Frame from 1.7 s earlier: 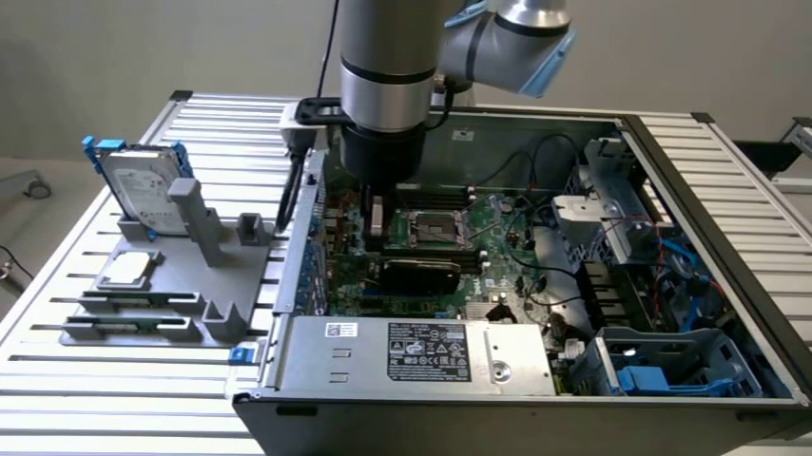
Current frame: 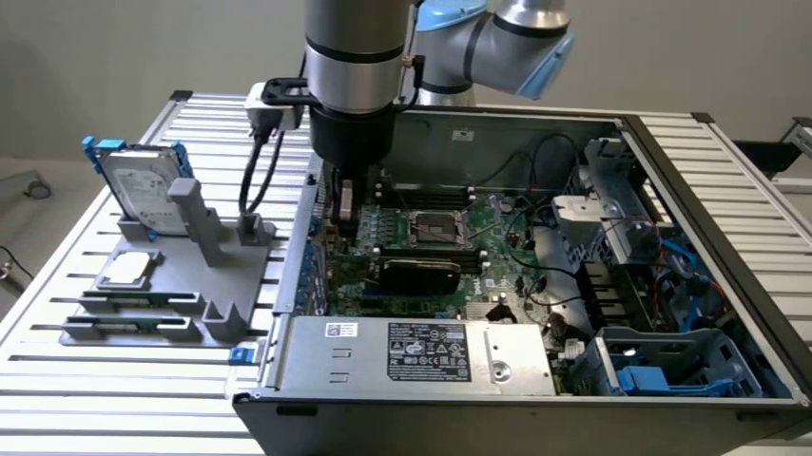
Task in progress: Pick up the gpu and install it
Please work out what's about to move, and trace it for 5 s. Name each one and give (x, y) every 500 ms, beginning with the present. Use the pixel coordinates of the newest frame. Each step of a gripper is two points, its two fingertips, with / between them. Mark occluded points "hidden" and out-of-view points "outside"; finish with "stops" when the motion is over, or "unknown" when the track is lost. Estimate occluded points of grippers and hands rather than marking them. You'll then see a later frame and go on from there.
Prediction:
gripper: (348, 233)/(348, 233) (342, 230)/(342, 231) (339, 227)/(339, 227) (336, 225)/(336, 226) stops

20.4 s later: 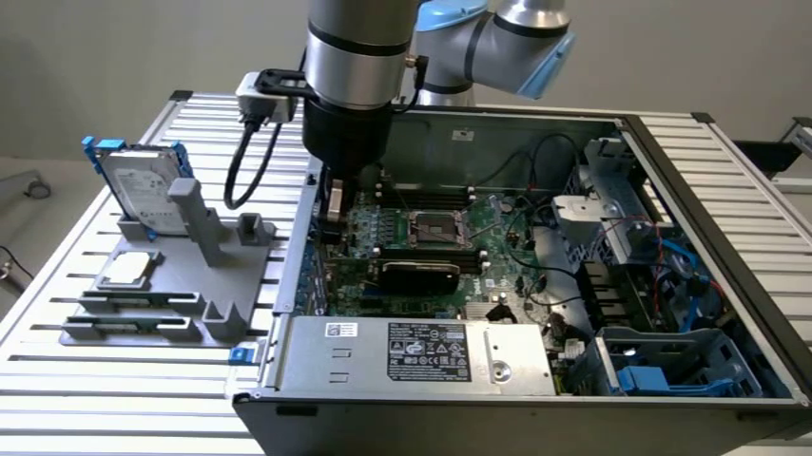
gripper: (331, 240)/(331, 240) (331, 240)/(331, 241) (331, 240)/(331, 241) (334, 240)/(334, 240) (340, 239)/(340, 240) (346, 239)/(346, 240) (353, 240)/(353, 240) (360, 240)/(360, 240) (370, 240)/(370, 240) (378, 240)/(378, 240) (378, 240)/(378, 240)

